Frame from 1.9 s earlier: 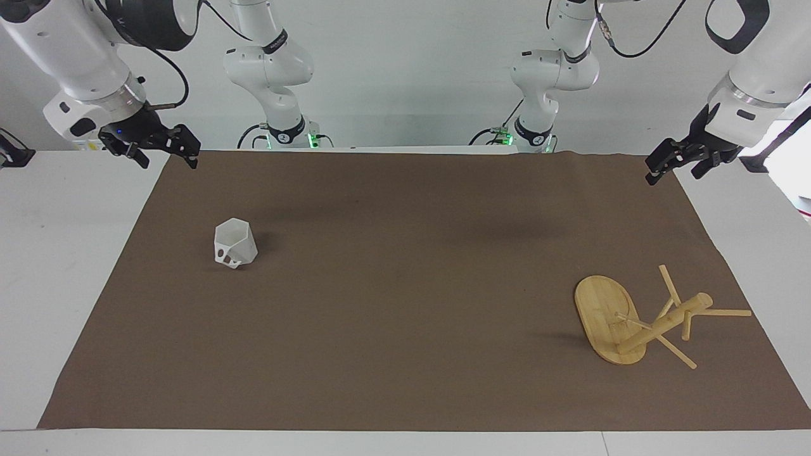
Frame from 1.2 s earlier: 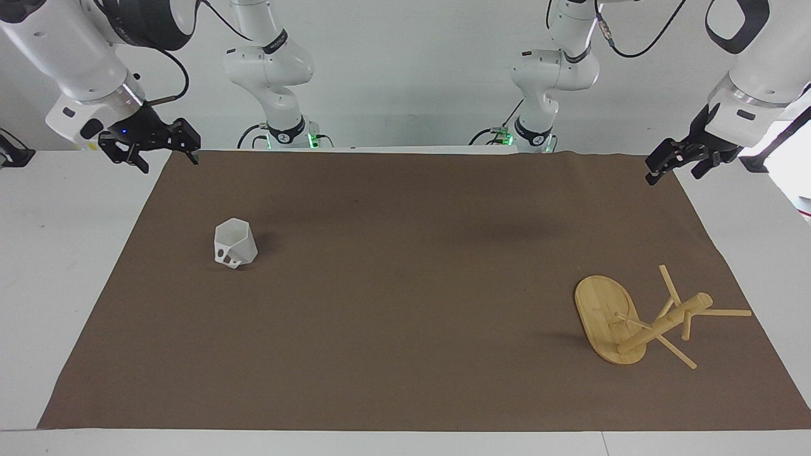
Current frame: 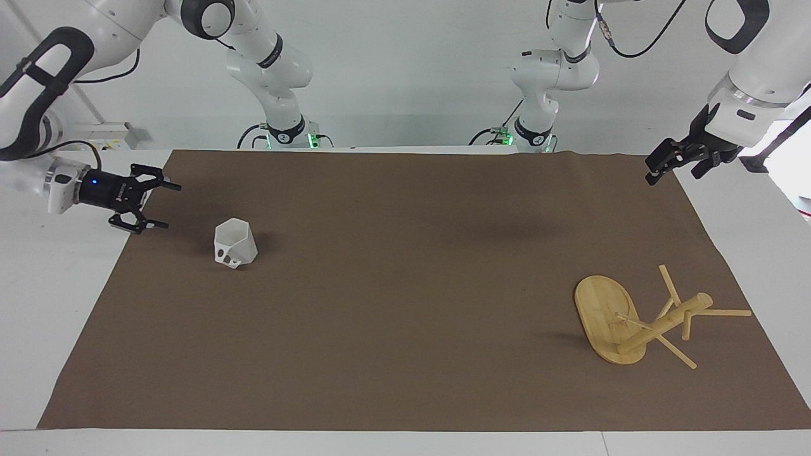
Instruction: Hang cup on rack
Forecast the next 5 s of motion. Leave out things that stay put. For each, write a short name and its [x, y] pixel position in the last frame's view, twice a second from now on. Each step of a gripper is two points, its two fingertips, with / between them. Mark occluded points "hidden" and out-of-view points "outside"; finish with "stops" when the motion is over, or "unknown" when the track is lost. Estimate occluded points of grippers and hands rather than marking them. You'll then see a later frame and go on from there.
white faceted cup: [234, 243] [234, 243] [234, 243] [234, 243] [239, 241] [242, 240] [243, 239] [247, 240] [259, 240] [314, 251] [409, 249]
robot's right gripper: [168, 224]/[180, 189] [197, 246]/[205, 215] [209, 250]/[218, 222] [224, 256]/[233, 228] [235, 256]/[243, 228] [240, 255]/[248, 227] [243, 258]/[252, 230] [253, 254]/[261, 226] [267, 252]/[273, 229] [329, 272]/[333, 247] [426, 268]/[428, 240]

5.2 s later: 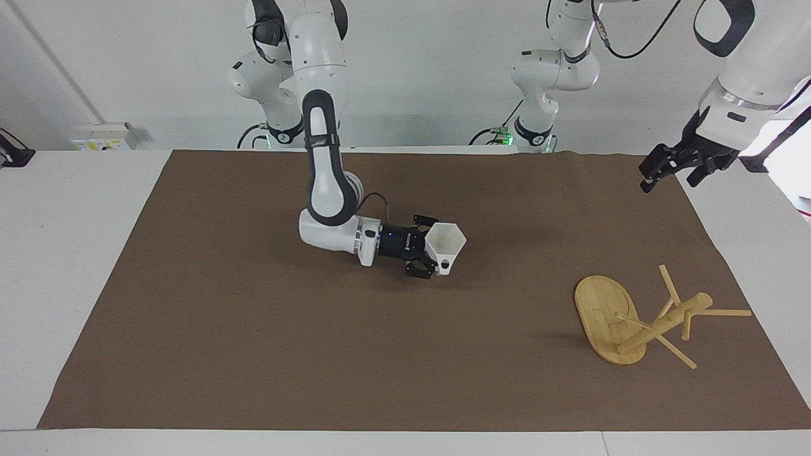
white faceted cup: [444, 246] [483, 232] [497, 229] [503, 229] [503, 230] [502, 233] [501, 235] [516, 251] [547, 279] [581, 310] [594, 317]
robot's left gripper: [650, 187]/[693, 181] [602, 202]/[643, 195] [538, 218]/[577, 211] [514, 224]/[549, 220] [514, 226]/[525, 225] [519, 227]/[522, 227] [519, 231]/[521, 230] [535, 242]/[537, 241] [567, 270]/[568, 269] [596, 292]/[596, 290] [605, 300]/[605, 298]
robot's right gripper: [451, 266]/[454, 238] [492, 250]/[495, 223] [506, 249]/[510, 222] [511, 247]/[515, 220] [510, 248]/[514, 221] [509, 250]/[514, 221] [495, 256]/[501, 222] [449, 258]/[453, 226] [372, 272]/[375, 239] [285, 261]/[287, 227] [227, 238]/[230, 202]

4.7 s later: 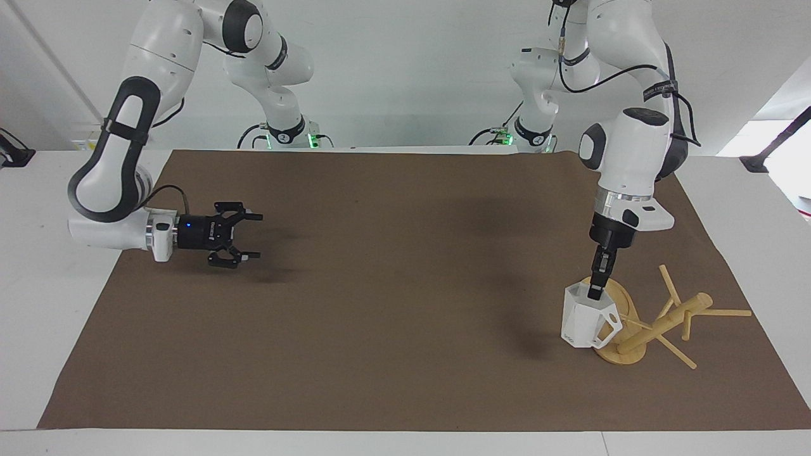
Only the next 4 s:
white faceted cup: [588, 315] [597, 318] [595, 317] [595, 316] [602, 314] [613, 313] [621, 327] stops
robot's left gripper: [596, 297]/[597, 296] [606, 300]/[606, 298] [601, 298]/[601, 297] [605, 298]/[605, 297] [611, 296]/[611, 295] [622, 295]/[622, 294] [626, 298]/[628, 287] [628, 262]/[634, 244] [621, 212]/[645, 194]
robot's right gripper: [263, 255]/[266, 220] [208, 222]/[214, 184] [192, 180]/[212, 143] [192, 183]/[230, 158] [177, 171]/[221, 161] [165, 163]/[210, 159] [156, 161]/[200, 159] stops

